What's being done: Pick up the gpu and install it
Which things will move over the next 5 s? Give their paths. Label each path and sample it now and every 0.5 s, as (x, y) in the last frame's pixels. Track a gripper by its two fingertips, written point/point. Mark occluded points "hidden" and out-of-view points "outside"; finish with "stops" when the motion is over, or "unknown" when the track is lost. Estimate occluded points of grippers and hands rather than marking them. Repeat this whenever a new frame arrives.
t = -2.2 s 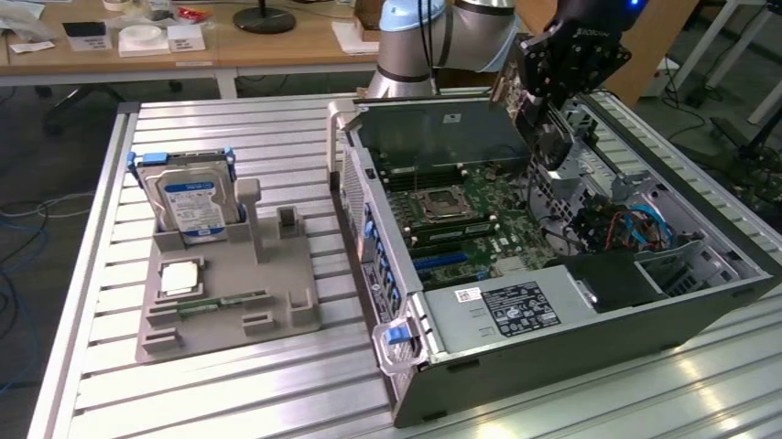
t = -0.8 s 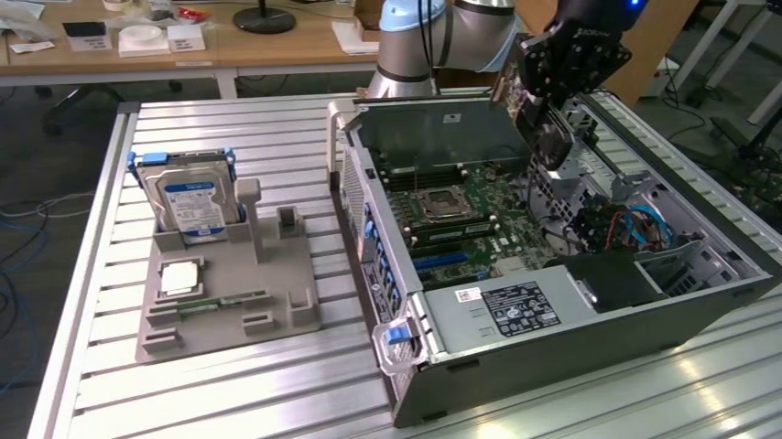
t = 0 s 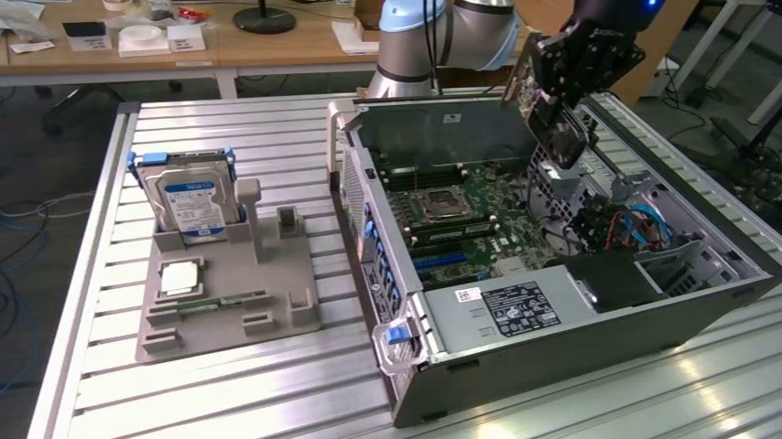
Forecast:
graphics card with metal bracket: (546, 115) (556, 113) (566, 113) (572, 113) (576, 112) stops
gripper: (557, 114)/(545, 115) (569, 113)/(558, 114) (577, 112)/(566, 113) (584, 112)/(573, 112) (588, 112)/(577, 112) (588, 112)/(577, 112) (586, 116)/(575, 116) stops

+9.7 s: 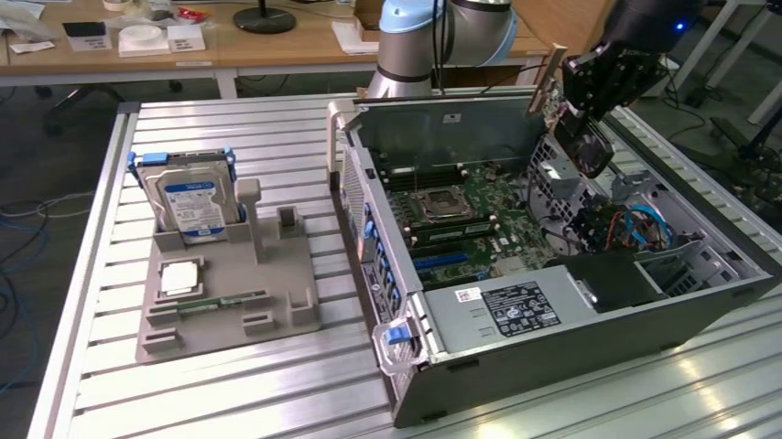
graphics card with metal bracket: (574, 124) (573, 124) (570, 125) (568, 126) (567, 127) (565, 128) (563, 128) (562, 129) (561, 131) stops

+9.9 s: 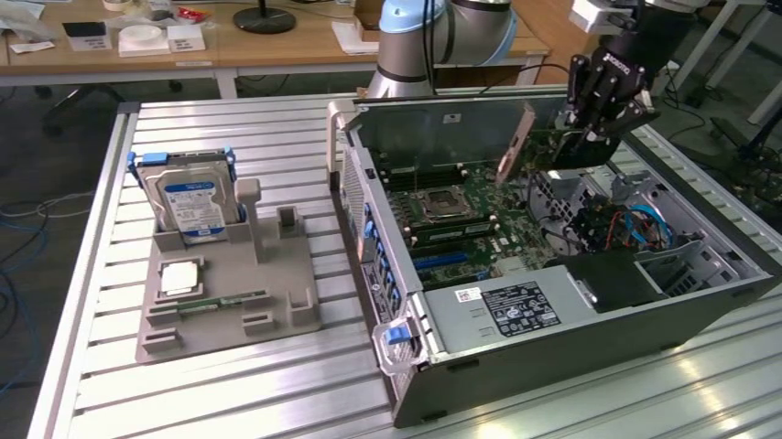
graphics card with metal bracket: (558, 146) (558, 147) (558, 147) (556, 147) (555, 146) (554, 146) (554, 146) (553, 146) (549, 146) (542, 147) (536, 148)
gripper: (572, 139)/(579, 147) (572, 140)/(580, 148) (571, 140)/(578, 148) (568, 140)/(576, 148) (567, 139)/(574, 147) (567, 138)/(574, 146) (567, 138)/(574, 146) (567, 138)/(574, 146) (562, 139)/(569, 147) (556, 140)/(562, 148) (550, 140)/(557, 149)

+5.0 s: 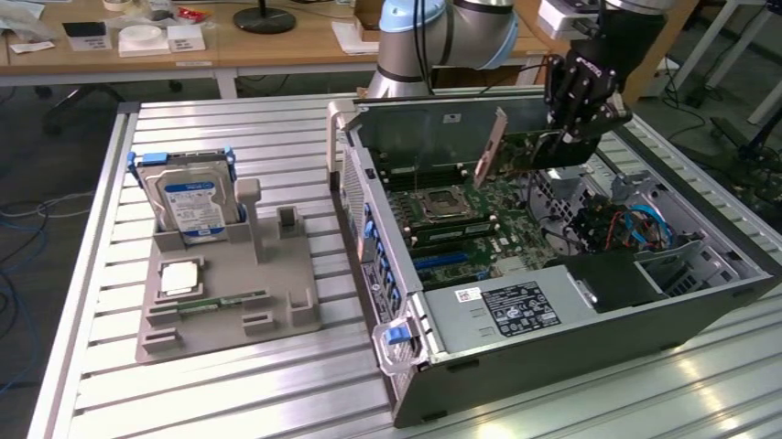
graphics card with metal bracket: (536, 148) (535, 148) (534, 148) (532, 148) (528, 148) (518, 149) (513, 150) (510, 151) (511, 153) stops
gripper: (550, 140)/(557, 149) (549, 140)/(556, 149) (549, 140)/(556, 149) (548, 140)/(555, 149) (541, 141)/(548, 150) (533, 143)/(539, 151) (526, 144)/(533, 152) (525, 144)/(531, 152) (527, 146)/(533, 155) (530, 151)/(537, 160) (530, 152)/(537, 161)

